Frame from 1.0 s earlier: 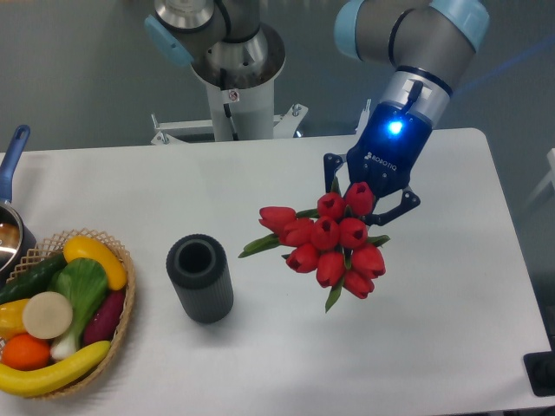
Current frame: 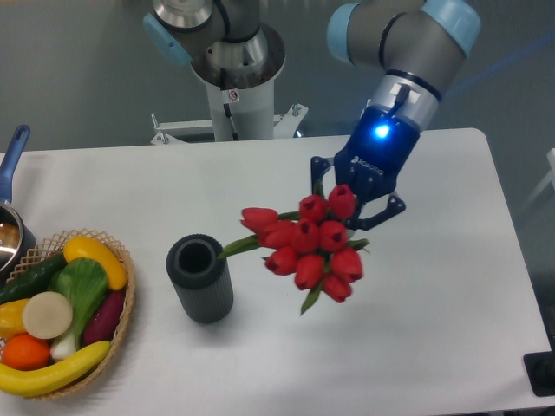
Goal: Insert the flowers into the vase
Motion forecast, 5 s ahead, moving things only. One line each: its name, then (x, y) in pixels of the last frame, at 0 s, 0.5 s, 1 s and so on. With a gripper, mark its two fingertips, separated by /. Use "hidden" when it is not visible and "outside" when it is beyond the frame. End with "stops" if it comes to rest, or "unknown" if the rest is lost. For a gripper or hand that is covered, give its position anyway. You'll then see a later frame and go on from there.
red tulip bouquet: (308, 243) (241, 206) (166, 178) (149, 190) (142, 205) (150, 223) (158, 241) (163, 252) (179, 250) (182, 244) (175, 243)
gripper: (339, 250)/(322, 241) (267, 237)/(252, 224) (187, 212)/(175, 197) (153, 217)/(143, 201) (163, 237)/(152, 221) (169, 250)/(159, 235) (177, 267)/(167, 251) (179, 270)/(167, 251) (198, 279)/(171, 237) (223, 276)/(189, 233) (260, 257)/(222, 222)

